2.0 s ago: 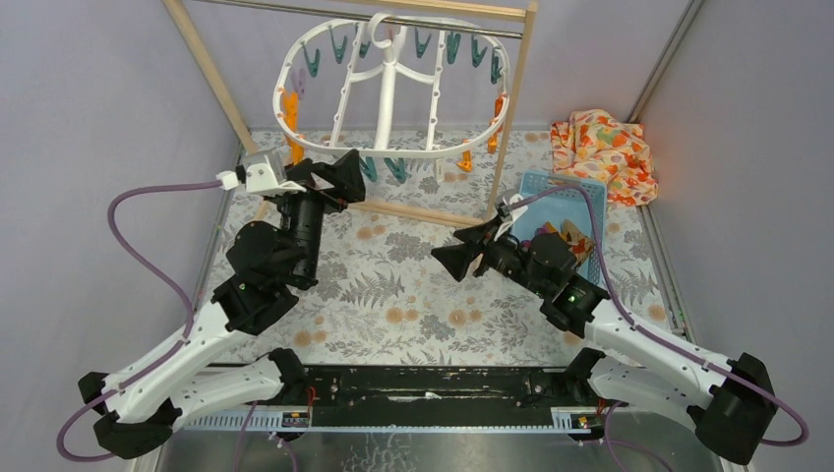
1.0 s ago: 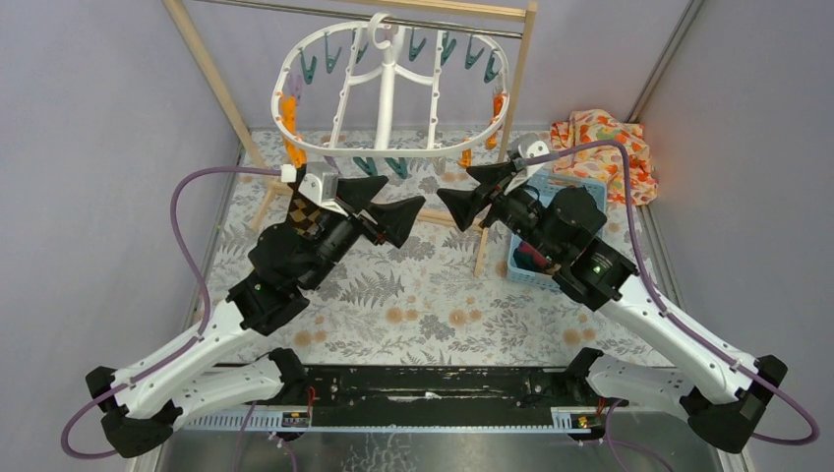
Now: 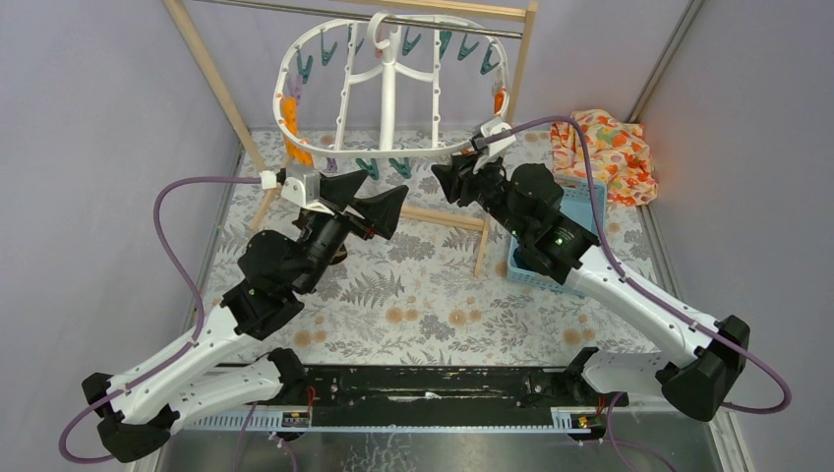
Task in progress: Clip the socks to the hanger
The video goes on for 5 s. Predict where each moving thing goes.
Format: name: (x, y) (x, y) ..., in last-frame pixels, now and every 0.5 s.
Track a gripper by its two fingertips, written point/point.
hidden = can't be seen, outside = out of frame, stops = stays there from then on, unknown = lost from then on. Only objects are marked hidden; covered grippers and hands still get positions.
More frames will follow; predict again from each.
brown argyle sock: (321, 224) (317, 217) (317, 216) (317, 216) (320, 215) (320, 213) (310, 194) stops
robot's left gripper: (366, 170)/(405, 183) (368, 170)/(406, 183) (368, 170)/(406, 183) (367, 171)/(406, 183) (377, 172)/(414, 189) (382, 172)/(416, 190) (388, 156)/(424, 168) (414, 163)/(451, 163) (410, 168)/(445, 166) (423, 159)/(459, 159) (433, 153)/(471, 155)
robot's right gripper: (433, 165)/(446, 157) (445, 163)/(453, 158) (435, 168)/(453, 158) (442, 161)/(447, 158) (441, 169)/(446, 165) (435, 185)/(439, 181) (436, 185)/(440, 181) (436, 178)/(441, 174) stops

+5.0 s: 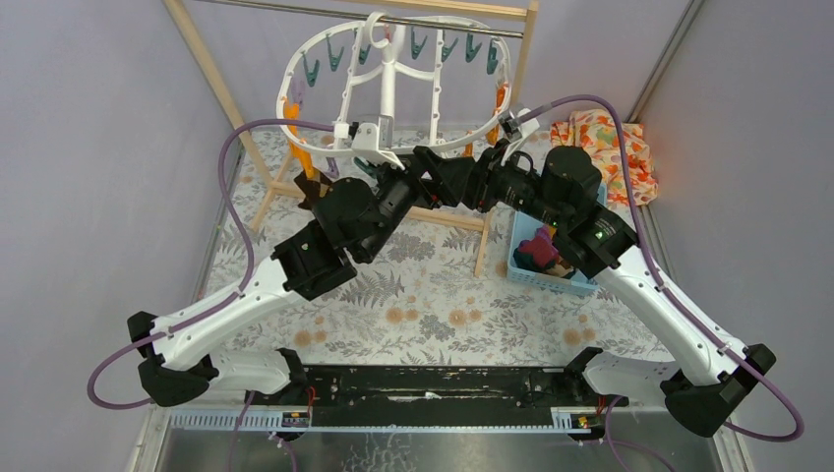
brown argyle sock: (317, 196) (317, 196) (314, 197) (316, 192) (317, 196) (317, 196) (315, 193) (305, 183) stops
white clothes peg: hidden hidden hidden hidden hidden hidden (454, 181) (432, 192) (425, 199) stops
robot's left gripper: (433, 153)/(471, 155) (432, 151)/(470, 155) (436, 152)/(475, 156) (447, 146)/(481, 149) (453, 153)/(465, 154) (454, 153)/(465, 154) (448, 158)/(457, 160) (422, 172)/(430, 172) (417, 180)/(425, 181) (418, 188)/(426, 189) (415, 186)/(423, 187)
robot's right gripper: (440, 179)/(445, 176) (445, 179)/(449, 176) (446, 179)/(450, 176) (448, 181)/(452, 178) (447, 183)/(451, 180) (445, 185)/(452, 180) (474, 208)/(494, 195) (522, 227)/(545, 226) (561, 231)/(581, 237) (547, 229)/(567, 235) (537, 230)/(554, 236)

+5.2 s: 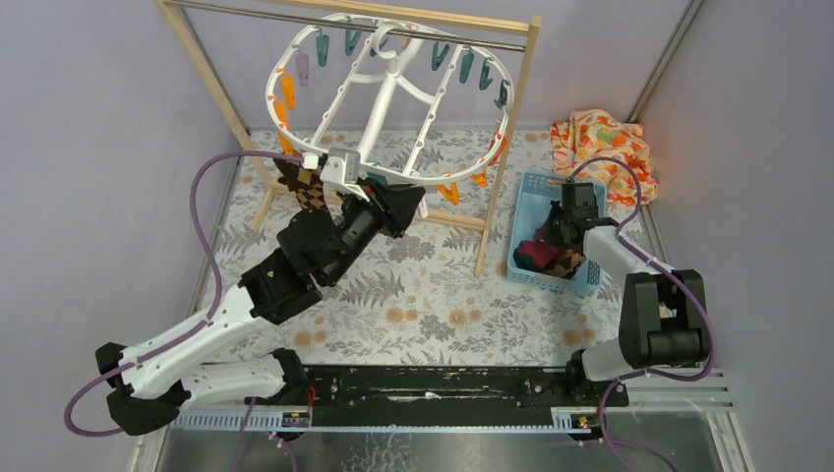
robot's right gripper: (543, 237)/(543, 237) (547, 202)/(547, 202) (535, 214)/(535, 214) (567, 208)/(567, 208) (529, 229)/(529, 229) (504, 261)/(508, 259) (510, 246)/(512, 246) (515, 249)/(530, 245) (512, 255)/(530, 253) (523, 249)/(523, 249) (549, 242)/(549, 242)

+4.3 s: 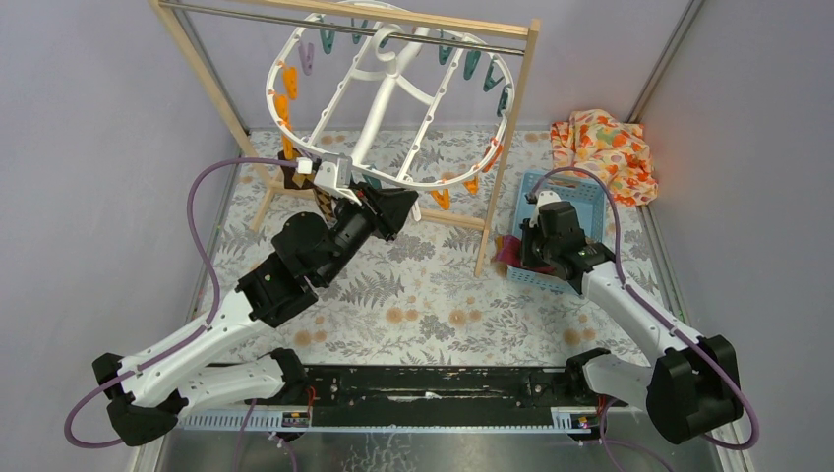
magenta striped sock with orange cuff: (525, 254) (533, 249) stops
robot's right gripper: (519, 253)/(519, 253) (540, 243)/(540, 243) (558, 233)/(558, 233) (542, 231)/(562, 237) (528, 229)/(542, 242) (506, 234)/(517, 248) (512, 225)/(522, 240) (507, 227)/(517, 242) (511, 236)/(519, 251) (519, 227)/(524, 242) (522, 227)/(522, 227)

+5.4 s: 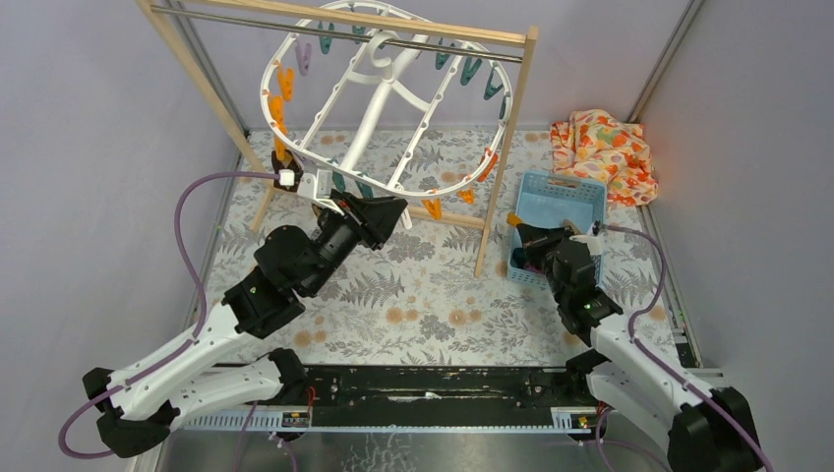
magenta striped sock with orange cuff: (536, 244) (533, 262) (532, 263) (531, 262) (529, 260) (525, 256) (515, 245) (496, 237) (467, 241) (459, 239) (462, 236)
white clothes peg: (405, 216) (406, 218) (408, 218) (410, 218) (412, 218) (415, 218) (430, 212) (440, 205) (440, 204) stops
robot's left gripper: (399, 198)/(406, 199) (401, 200)/(407, 201) (402, 201)/(408, 202) (404, 201)/(411, 202) (407, 201)/(413, 203) (407, 202)/(413, 203) (427, 192)/(432, 194) (435, 187)/(440, 188) (436, 184)/(441, 185) (432, 183)/(437, 184) (431, 175)/(436, 176)
robot's right gripper: (521, 225)/(521, 225) (516, 280)/(516, 280) (513, 283)/(521, 293) (504, 277)/(514, 285) (503, 271)/(506, 273) (500, 263)/(500, 263) (499, 241)/(499, 241) (481, 232)/(481, 232) (441, 252)/(441, 252) (446, 239)/(446, 239) (446, 238)/(446, 238)

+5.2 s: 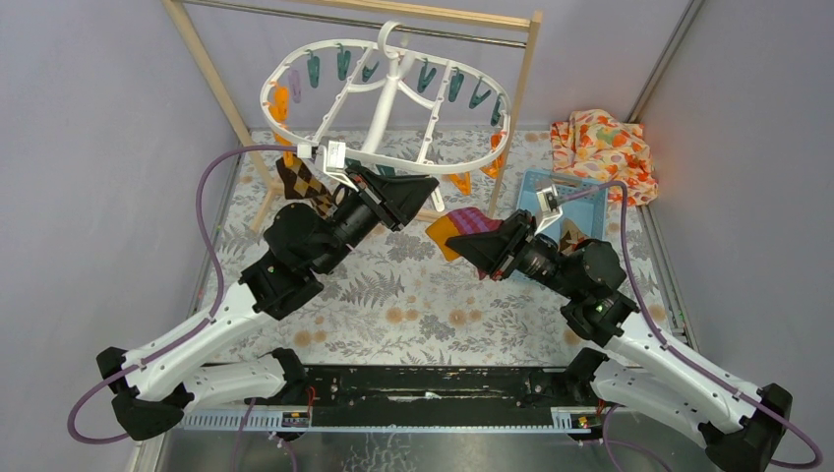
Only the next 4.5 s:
white oval clip hanger: (386, 104) (384, 107) (383, 109) (383, 110) (382, 111) (382, 112) (383, 112) (384, 108) (390, 96) (396, 85)
magenta striped sock with orange cuff: (463, 236) (463, 230) (463, 227) (463, 226) (463, 224) (462, 222) (462, 221) (456, 221) (445, 224) (434, 226)
white clothes peg: (437, 197) (433, 199) (431, 202) (429, 204) (428, 207) (429, 209) (429, 210) (426, 207) (422, 195) (418, 183)
robot's left gripper: (431, 176)/(436, 177) (430, 177)/(435, 179) (425, 179)/(430, 181) (426, 181)/(430, 183) (425, 184)/(429, 185) (426, 186)/(430, 188) (425, 187)/(429, 188) (423, 188)/(427, 190) (420, 189)/(437, 197) (416, 191)/(434, 200)
robot's right gripper: (448, 238)/(448, 238) (447, 230)/(447, 230) (442, 226)/(442, 226) (444, 223)/(444, 223) (443, 221)/(443, 221) (444, 218)/(444, 218) (441, 218)/(441, 218) (440, 218)/(440, 218) (441, 218)/(441, 218) (442, 221)/(449, 206)

